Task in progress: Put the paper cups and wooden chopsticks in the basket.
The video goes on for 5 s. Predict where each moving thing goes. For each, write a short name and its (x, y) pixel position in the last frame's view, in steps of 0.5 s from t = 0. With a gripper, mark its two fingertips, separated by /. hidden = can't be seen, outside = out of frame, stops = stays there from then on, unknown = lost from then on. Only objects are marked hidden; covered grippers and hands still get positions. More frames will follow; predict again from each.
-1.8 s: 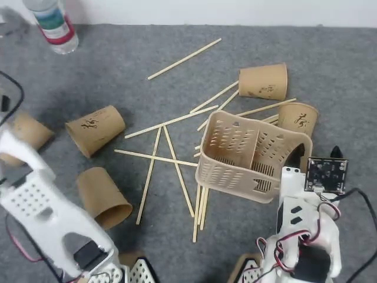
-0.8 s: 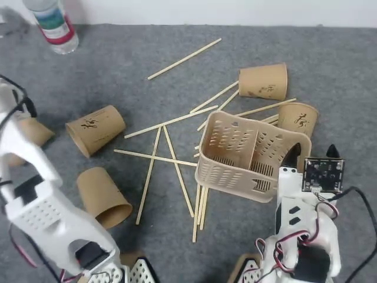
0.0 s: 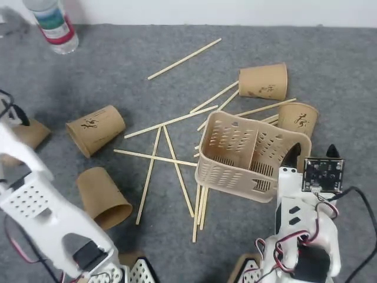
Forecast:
brown paper cup: (20, 141) (21, 140) (20, 141) hidden hidden hidden hidden (1, 74) (81, 69) (174, 71) (243, 102)
beige plastic basket: (250, 157) (250, 157) (250, 157) (250, 157) (250, 157) (250, 157) (251, 156) (251, 156) (257, 154) (262, 153) (262, 153)
left gripper: (1, 144)/(29, 124) (2, 136)/(24, 116) (11, 137)/(37, 119) outside outside outside outside outside outside (136, 53)/(148, 53) (214, 84)/(223, 86)
right gripper: (299, 143)/(332, 144) (299, 143)/(332, 144) (299, 143)/(332, 144) (299, 143)/(332, 144) (299, 143)/(332, 144) (299, 143)/(332, 144) (299, 141)/(332, 143) (299, 141)/(333, 144) (337, 154)/(355, 166) (375, 167)/(376, 187) outside

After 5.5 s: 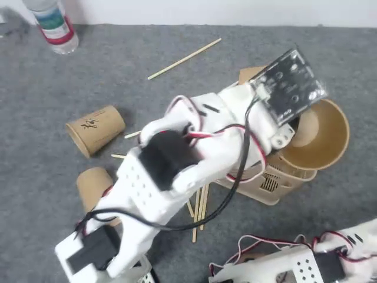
brown paper cup: (311, 133) (308, 136) (306, 139) (300, 150) (293, 154) (291, 153) (291, 153) (291, 153) (257, 136) (247, 120) (247, 120)
brown paper cup: hidden hidden (296, 126) (296, 126) (296, 126) (296, 126) (296, 126) (296, 126) (306, 124) (315, 127) (315, 127)
beige plastic basket: (262, 153) (262, 153) (262, 153) (262, 153) (262, 153) (262, 153) (262, 153) (262, 153) (239, 128) (224, 118) (224, 118)
wooden chopstick: (162, 163) (162, 163) (162, 163) (162, 163) (162, 163) (162, 163) (162, 163) (162, 163) (163, 152) (160, 164) (159, 166)
left gripper: (292, 115)/(297, 120) (291, 120)/(297, 124) (291, 124)/(296, 129) (290, 128)/(301, 135) (275, 108)/(301, 118) (226, 82)/(264, 92) (189, 81)/(228, 91) (206, 114)/(236, 129) (194, 113)/(207, 119) (181, 99)/(195, 105) (126, 73)/(163, 79)
right gripper: outside outside outside outside outside outside outside outside outside (373, 186)/(376, 209) (351, 182)/(370, 201)

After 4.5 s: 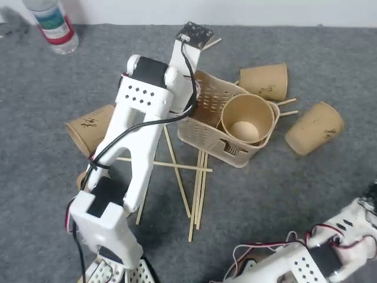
brown paper cup: (95, 130) (95, 130) (95, 130) (95, 130) (95, 130) (95, 130) (95, 130) (95, 130) (95, 130) (100, 125) (105, 120)
left gripper: (181, 99)/(195, 105) (126, 73)/(163, 79) (41, 80)/(92, 81) (45, 127)/(91, 124) (53, 153)/(95, 149) (69, 151)/(108, 150) (69, 144)/(106, 138) (64, 140)/(99, 130) (68, 138)/(100, 127) (81, 131)/(113, 119) (95, 123)/(128, 108)
right gripper: (373, 186)/(376, 209) (351, 182)/(370, 201) (338, 180)/(368, 192) (336, 184)/(364, 199) (331, 187)/(359, 205) (325, 190)/(350, 209) stops

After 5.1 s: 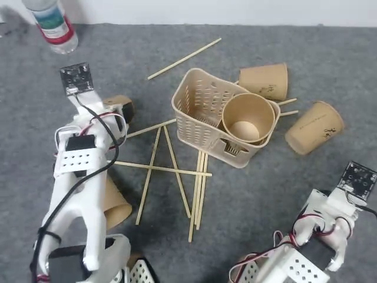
brown paper cup: (105, 119) (103, 118) (79, 100) (84, 80) (139, 71) (209, 109) (230, 117) (237, 119) (248, 116) stops
left gripper: (97, 121)/(131, 106) (100, 124)/(124, 116) (84, 107)/(108, 104) (96, 88)/(123, 91) (144, 87)/(171, 92) (214, 125)/(231, 143) (234, 129)/(249, 148) (233, 129)/(251, 150) (229, 123)/(249, 151) (206, 130)/(223, 160) (167, 154)/(186, 179)

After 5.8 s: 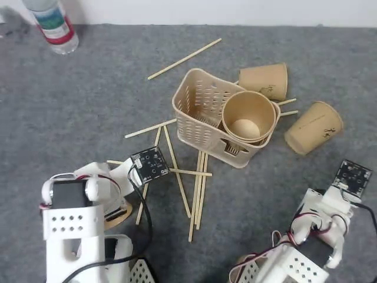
brown paper cup: (104, 199) (104, 199) (103, 198) (100, 195) (95, 189) (91, 181) (86, 172) (82, 163) (102, 145) (149, 128) (208, 118)
left gripper: (104, 192)/(125, 210) (105, 195)/(128, 218) (101, 195)/(120, 215) (94, 189)/(107, 204) (89, 183)/(99, 192) (83, 175)/(91, 182) (74, 167)/(83, 172) (66, 158)/(75, 162) (84, 142)/(93, 145) (125, 116)/(136, 118) (184, 104)/(194, 107)

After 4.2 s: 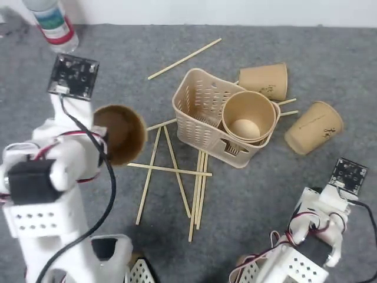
brown paper cup: (247, 120) (247, 120) (247, 120) (247, 120) (247, 120) (244, 117) (235, 117) (211, 123) (168, 119) (125, 108) (87, 111)
brown paper cup: (249, 117) (249, 117) (249, 117) (249, 117) (249, 117) (245, 114) (235, 114) (211, 121) (167, 117) (123, 105) (85, 109)
brown paper cup: (116, 135) (171, 123) (232, 115) (253, 113) (249, 114) (245, 112) (235, 112) (211, 119) (166, 115) (122, 103) (82, 106)
beige plastic basket: (224, 118) (224, 118) (224, 118) (224, 118) (224, 118) (221, 117) (213, 116) (188, 115) (146, 111) (103, 115) (70, 126)
wooden chopstick: (159, 168) (159, 168) (159, 168) (159, 168) (159, 168) (159, 168) (159, 168) (159, 168) (157, 169) (153, 171) (152, 173)
wooden chopstick: (177, 171) (177, 171) (177, 171) (177, 171) (177, 171) (177, 171) (176, 171) (174, 172) (169, 172) (162, 172) (160, 172)
wooden chopstick: (149, 175) (149, 175) hidden hidden hidden (149, 175) (149, 175) (149, 175) (146, 175) (141, 176) (142, 176)
left gripper: (98, 133)/(108, 136) (143, 105)/(154, 106) (211, 104)/(221, 108) (227, 100)/(244, 107) (193, 86)/(223, 96) (168, 83)/(195, 90) (168, 92)/(185, 99) (150, 91)/(161, 98) (106, 90)/(116, 95) (56, 98)/(66, 101) (16, 114)/(25, 114)

